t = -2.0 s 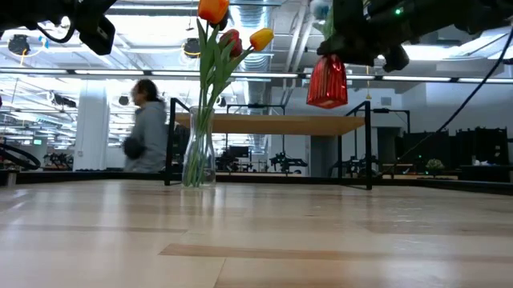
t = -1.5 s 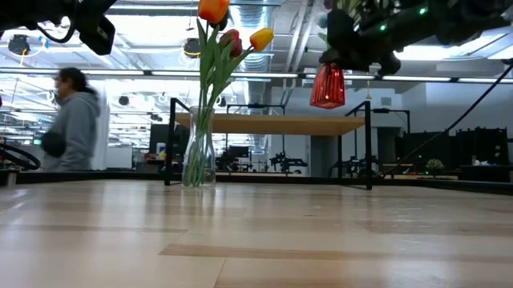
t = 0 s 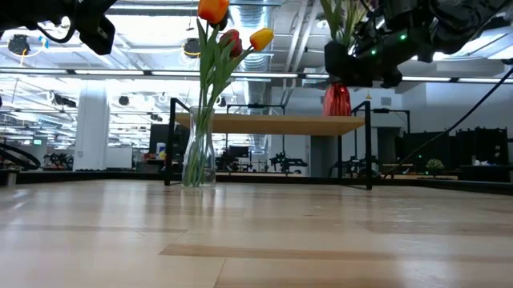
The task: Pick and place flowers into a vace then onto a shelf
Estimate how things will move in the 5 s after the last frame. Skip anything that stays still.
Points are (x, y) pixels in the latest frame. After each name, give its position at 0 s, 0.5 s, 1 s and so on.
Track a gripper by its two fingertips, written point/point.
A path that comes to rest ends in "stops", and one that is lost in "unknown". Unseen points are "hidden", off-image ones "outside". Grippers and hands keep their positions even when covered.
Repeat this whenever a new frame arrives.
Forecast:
robot's left gripper: outside outside outside outside outside outside outside outside (128, 27)/(109, 9) (156, 64)/(146, 56) (166, 82)/(166, 80)
robot's right gripper: (328, 81)/(336, 83) (327, 81)/(338, 84) (326, 87)/(339, 90) (321, 85)/(337, 88) (321, 86)/(336, 88) (329, 76)/(344, 79) (334, 73)/(348, 76) (352, 73)/(359, 78) (399, 58)/(388, 79) (408, 86)/(396, 103) (405, 98)/(393, 113)

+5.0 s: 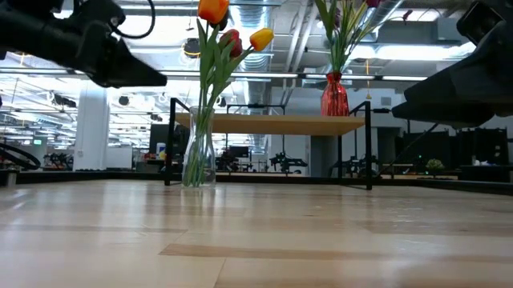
robot's left gripper: (166, 82)/(166, 80) (165, 85)/(166, 81) (175, 94)/(179, 90) (177, 114)/(186, 113) (185, 122)/(194, 121) (190, 123)/(198, 121) (197, 118)/(203, 114) (200, 117)/(204, 113) (201, 115)/(204, 112) (209, 126)/(215, 125) (213, 131)/(219, 131)

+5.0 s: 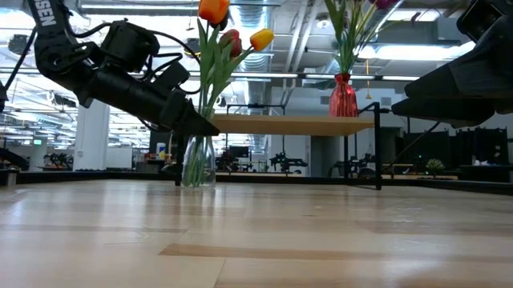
clear glass vase with tulips: (200, 147) (200, 147) (200, 147) (200, 146) (200, 144) (198, 141) (197, 114) (195, 81) (194, 49) (203, 56) (216, 72)
robot's left gripper: (213, 131)/(219, 131) (213, 132)/(219, 130) (214, 131)/(220, 129) (215, 130)/(219, 129) (219, 125)/(221, 123) (220, 121)/(222, 117) (223, 102)/(225, 96) (215, 54)/(215, 44) (198, 29)/(200, 20) (225, 23)/(228, 14) (227, 55)/(232, 50)
robot's right gripper: (406, 93)/(393, 110) (406, 93)/(393, 110) (406, 93)/(393, 110) (406, 93)/(393, 110) (406, 93)/(393, 110) (406, 93)/(393, 110) (406, 93)/(393, 110) (406, 93)/(393, 110) (403, 95)/(392, 111) (403, 104)/(391, 118) (404, 106)/(392, 118)

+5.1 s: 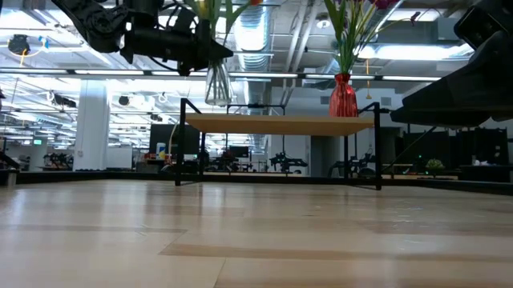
clear glass vase with tulips: (218, 75) (219, 86) (220, 91) stops
robot's left gripper: (226, 57)/(231, 53) (229, 70)/(235, 66) (228, 76)/(234, 73) (227, 78)/(236, 72) (222, 77)/(233, 71) (209, 80)/(219, 76) (179, 74)/(188, 66) (141, 48)/(138, 24) (132, 40)/(108, 9) (127, 49)/(95, 22) (126, 58)/(96, 36)
robot's right gripper: (404, 106)/(392, 118) (404, 106)/(392, 118) (404, 106)/(392, 118) (404, 106)/(392, 118) (406, 106)/(393, 118) (407, 106)/(393, 119) (406, 104)/(393, 118) (400, 78)/(381, 103) outside (462, 5)/(416, 36) (457, 55)/(415, 76)

